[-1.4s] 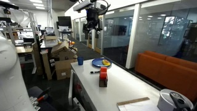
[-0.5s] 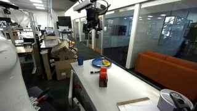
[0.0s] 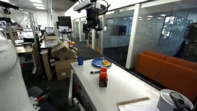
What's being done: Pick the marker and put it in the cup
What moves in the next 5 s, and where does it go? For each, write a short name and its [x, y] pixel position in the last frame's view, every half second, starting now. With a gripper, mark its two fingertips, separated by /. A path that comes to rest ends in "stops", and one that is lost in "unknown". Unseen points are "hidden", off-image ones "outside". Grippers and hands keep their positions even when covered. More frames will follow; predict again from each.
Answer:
gripper: [97, 38]/[87, 39] [97, 39]/[87, 40] [95, 42]/[87, 42] [98, 45]/[91, 44] [98, 49]/[93, 47] [94, 54]/[91, 51] [95, 59]/[92, 56] [95, 62]/[93, 59] [95, 63]/[93, 60] [96, 68]/[94, 64] [97, 70]/[95, 66]

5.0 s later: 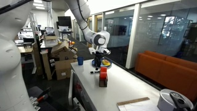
black and white marker: [95, 72] [95, 72] [95, 72] [95, 72] [95, 71] [95, 67] [90, 58] [86, 52] [84, 50] [86, 50] [90, 52]
gripper: [97, 70]/[95, 66] [97, 72]/[95, 68] [96, 74]/[94, 70] [95, 74]/[94, 71] [95, 73]/[94, 72] [94, 68]/[94, 67] [89, 58]/[88, 57] [83, 53]/[83, 53] [83, 51]/[83, 51] [82, 50]/[81, 50] [87, 52]/[86, 52]

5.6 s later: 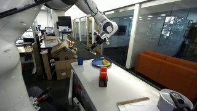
black and white marker: [91, 51] [87, 47] [82, 50] [78, 51] [76, 52] [75, 53] [75, 54] [77, 54] [78, 55] [78, 57] [79, 58]
gripper: [88, 51]/[89, 51] [85, 47]/[86, 46] [79, 50]/[80, 49] [76, 50]/[76, 49] [73, 50]/[74, 50] [72, 53]/[73, 53] [72, 53]/[73, 52] [74, 54]/[75, 53] [75, 55]/[75, 54] [75, 56]/[75, 55] [77, 55]/[78, 52]

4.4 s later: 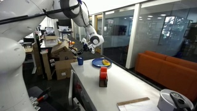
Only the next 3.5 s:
black and white marker: [78, 56] [79, 58] [80, 60] stops
gripper: [75, 56]/[75, 55] [76, 55]/[77, 53] [82, 52]/[82, 49] [89, 52]/[87, 50] [94, 57]/[89, 54] [97, 64]/[90, 61] [98, 66]/[90, 63] [98, 66]/[90, 63]

